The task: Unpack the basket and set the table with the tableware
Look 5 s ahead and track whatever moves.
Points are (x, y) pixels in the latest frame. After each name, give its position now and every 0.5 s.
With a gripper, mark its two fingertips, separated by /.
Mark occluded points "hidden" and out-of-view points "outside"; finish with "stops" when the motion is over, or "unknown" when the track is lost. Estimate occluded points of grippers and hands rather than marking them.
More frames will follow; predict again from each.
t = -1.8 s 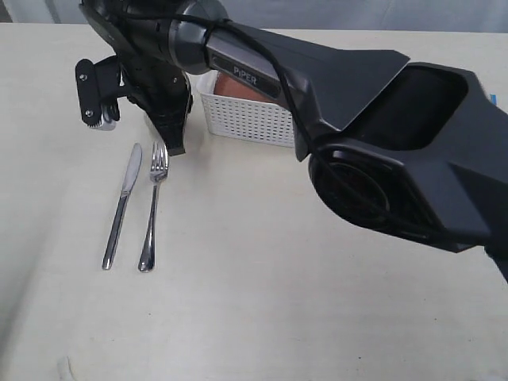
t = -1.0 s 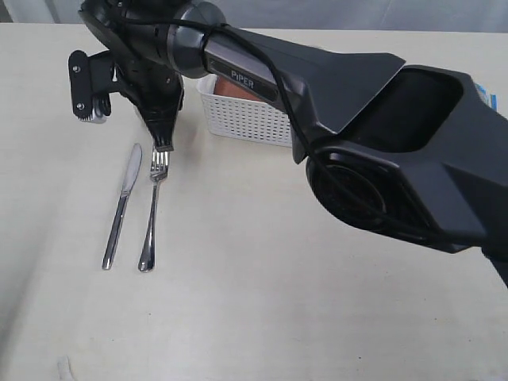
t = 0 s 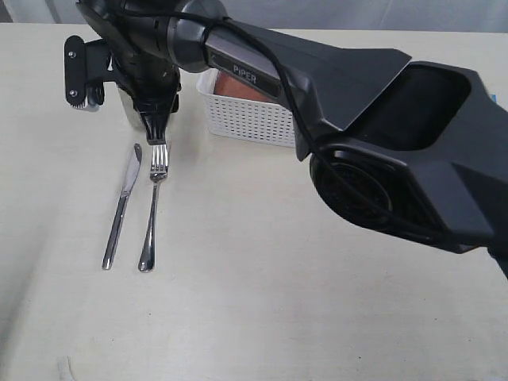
white plastic basket: (272, 94) (272, 94) (272, 94) (272, 94) (272, 94) (272, 94) (272, 94) (272, 94) (270, 93) (265, 92) (262, 90)
brown round plate: (260, 83) (260, 83) (260, 83) (260, 83) (260, 83) (260, 83) (260, 83) (260, 83) (259, 79) (258, 71) (267, 43)
white ceramic bowl: hidden (312, 81) (312, 81) (312, 81) (312, 81) (312, 81) (312, 81) (312, 81) (309, 80) (305, 78) (300, 77)
robot's right gripper: (162, 111)/(161, 88) outside (319, 34)/(319, 34) (262, 67)/(284, 61) (295, 53)/(319, 43) (261, 47)/(286, 40) (277, 68)/(300, 58) (281, 82)/(303, 72) (283, 90)/(304, 81) (266, 42)/(270, 41) outside

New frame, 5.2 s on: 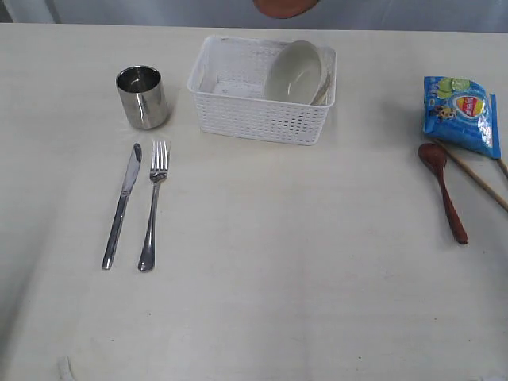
brown round plate: (286, 2) (362, 23) (387, 48) (379, 75) (378, 80) stops
white ceramic bowl: (297, 77) (295, 79) (294, 79) (294, 79) (294, 79) (294, 79) (284, 55) (273, 25) (255, 82) (233, 197) (241, 203)
robot's right gripper: outside outside (420, 42)/(423, 43) outside (298, 27)/(316, 23) (304, 50)/(322, 47) (314, 72)/(319, 71) outside (289, 113)/(292, 113) (267, 182)/(270, 182) (276, 194)/(279, 193)

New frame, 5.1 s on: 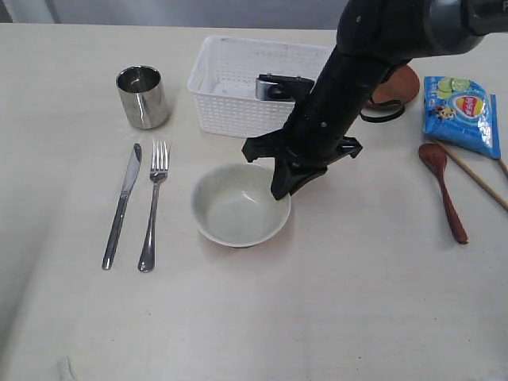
dark red wooden spoon: (444, 192) (444, 192) (444, 192) (442, 190) (433, 177) (393, 167) (331, 185) (293, 205) (279, 217) (271, 225) (262, 232)
robot's right gripper: (276, 195)/(279, 194) (311, 141)/(335, 141) (431, 170)/(458, 170) (428, 189)/(453, 188) (431, 182)/(440, 181) (392, 128)/(402, 128) (304, 192)/(313, 187) (245, 193)/(254, 188) (260, 204)/(268, 198) (248, 213)/(273, 197) (232, 139)/(266, 119)

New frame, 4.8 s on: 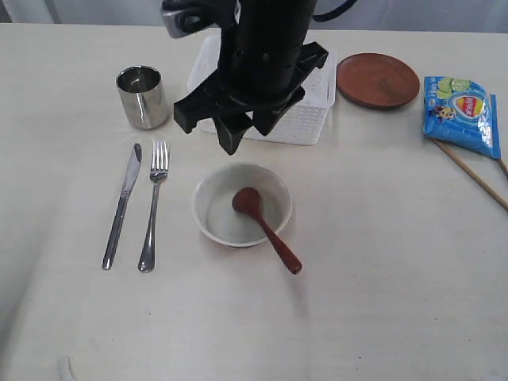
dark red wooden spoon: (267, 229) (256, 235) stops
wooden chopstick: (483, 184) (483, 184) (483, 184) (483, 184) (483, 184) (476, 181) (433, 166) (381, 150) (304, 150) (238, 157) (257, 185)
blue chip bag: (461, 115) (461, 115) (461, 115) (461, 115) (461, 115) (463, 115) (474, 112) (481, 110) stops
robot's right gripper: (224, 152)/(258, 133) (261, 190)/(292, 169) (427, 87)/(454, 77) (473, 153)/(497, 154) (473, 179)/(494, 179) (474, 185)/(486, 183) (457, 179)/(461, 178) (366, 131)/(370, 130) (282, 170)/(285, 168) (226, 154)/(228, 150) (245, 178)/(247, 174)

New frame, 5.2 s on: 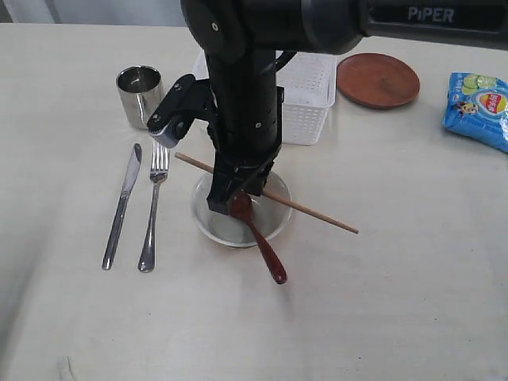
wooden chopstick: (267, 194) (248, 197) (253, 205) (254, 207) stops
robot's right gripper: (252, 188)/(254, 184) (228, 187)/(229, 183) (240, 201)/(242, 197) (238, 204)/(240, 200) (238, 204)/(239, 200) (234, 205)/(245, 180) (276, 58)/(276, 57) (427, 40)/(427, 40) outside outside outside

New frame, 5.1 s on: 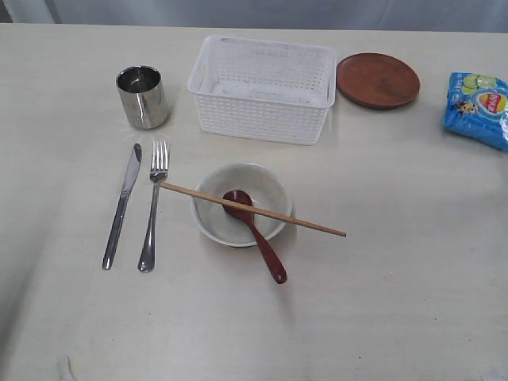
wooden chopstick: hidden hidden (241, 99) (269, 172) (260, 193) (251, 190) (253, 194) (254, 197) (253, 198) (251, 197) (248, 197)
robot's right gripper: outside (493, 71)/(497, 72) (233, 109)/(235, 105) (274, 175)/(276, 171) (261, 196)/(263, 193) (253, 193)/(255, 189) (258, 199)/(260, 196) (256, 201)/(258, 197) (256, 201)/(258, 197) (257, 199)/(258, 196) (254, 204)/(261, 187)

